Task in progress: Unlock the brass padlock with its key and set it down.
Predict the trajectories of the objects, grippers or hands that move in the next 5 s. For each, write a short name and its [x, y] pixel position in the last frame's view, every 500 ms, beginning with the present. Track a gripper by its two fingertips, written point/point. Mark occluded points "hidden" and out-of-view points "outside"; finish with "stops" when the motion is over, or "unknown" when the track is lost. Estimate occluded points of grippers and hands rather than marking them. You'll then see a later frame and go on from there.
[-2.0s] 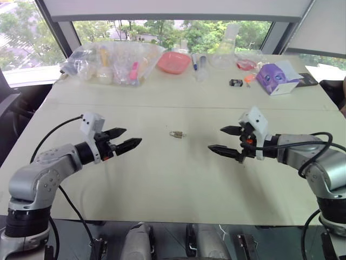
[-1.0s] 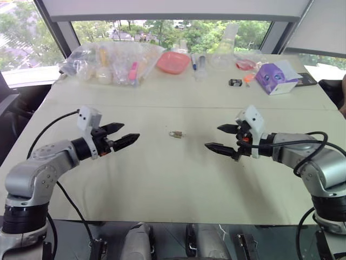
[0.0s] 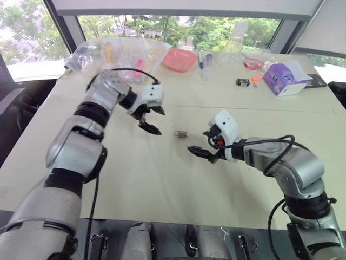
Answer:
brass padlock: [181, 134] [179, 134] [178, 133] [176, 131] [170, 114] [171, 109] [176, 110] stops
small key: [188, 135] [186, 134] [185, 134] [184, 132] [177, 115] [180, 108] [185, 109] stops
left gripper: [165, 114]/[162, 134] [180, 120]/[177, 140] [182, 129]/[180, 145] [179, 127]/[178, 135] [173, 111]/[172, 119] [175, 103]/[174, 114] [180, 105]/[180, 116] stops
right gripper: [203, 133]/[187, 147] [213, 138]/[196, 151] [217, 139]/[199, 152] [215, 133]/[197, 144] [208, 119]/[190, 126] [196, 107]/[182, 112] [191, 109]/[183, 112] [188, 108]/[184, 110] [188, 117]/[185, 119] [189, 114]/[184, 117] [189, 111]/[184, 114]

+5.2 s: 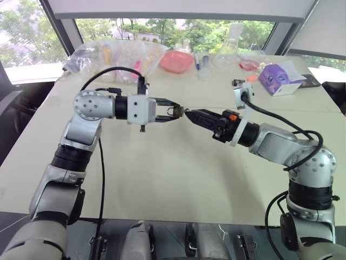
brass padlock: [176, 112] [175, 109] [174, 106] [174, 107] [176, 110] [176, 111] [176, 110] [175, 106] [173, 99] [171, 94] [173, 100]
small key: [185, 110] [184, 108] [183, 106] [184, 107] [185, 110] [186, 111] [186, 111] [185, 106] [183, 99] [181, 94] [183, 101]
left gripper: [180, 106]/[180, 118] [179, 103]/[179, 115] [178, 100]/[177, 112] [178, 101]/[178, 112] [181, 104]/[180, 115] [181, 105]/[180, 116] [180, 104]/[180, 116] [179, 100]/[179, 111] [177, 92]/[177, 104] [174, 87]/[174, 100] [177, 94]/[177, 106]
right gripper: [189, 110]/[184, 112] [190, 104]/[187, 105] [192, 95]/[190, 96] [187, 104]/[185, 105] [183, 109]/[179, 111] [184, 111]/[181, 113] [185, 111]/[183, 113] [184, 107]/[182, 108] [182, 99]/[180, 101] [181, 94]/[179, 96] [185, 100]/[183, 101]

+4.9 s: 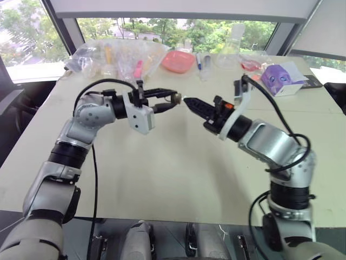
brass padlock: [174, 98] [174, 107] [176, 107] [175, 102] [173, 103] [176, 106] [181, 110] [181, 111] [182, 108] stops
small key: [183, 99] [183, 107] [186, 108] [185, 103] [183, 104] [186, 107] [191, 111] [191, 112] [192, 110] stops
left gripper: [177, 92]/[177, 104] [178, 101]/[177, 112] [180, 101]/[179, 113] [179, 96]/[178, 108] [178, 97]/[176, 109] [181, 99]/[179, 111] [185, 103]/[183, 116] [183, 96]/[183, 116] [173, 86]/[179, 114] [162, 91]/[175, 111] [162, 89]/[176, 108]
right gripper: [185, 98]/[183, 99] [185, 107]/[183, 108] [187, 106]/[185, 107] [189, 100]/[187, 101] [199, 101]/[197, 102] [192, 105]/[189, 107] [186, 109]/[181, 111] [185, 109]/[182, 111] [187, 107]/[184, 109] stops

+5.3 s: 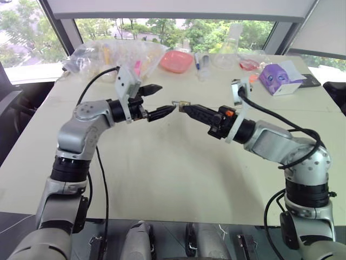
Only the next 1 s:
brass padlock: [182, 106] [184, 110] [187, 115]
small key: [192, 108] [193, 112] [196, 118]
left gripper: [163, 87]/[176, 106] [155, 83]/[170, 100] [145, 78]/[163, 94]
right gripper: [188, 105]/[183, 107] [188, 110]/[184, 111] [190, 115]/[187, 116]

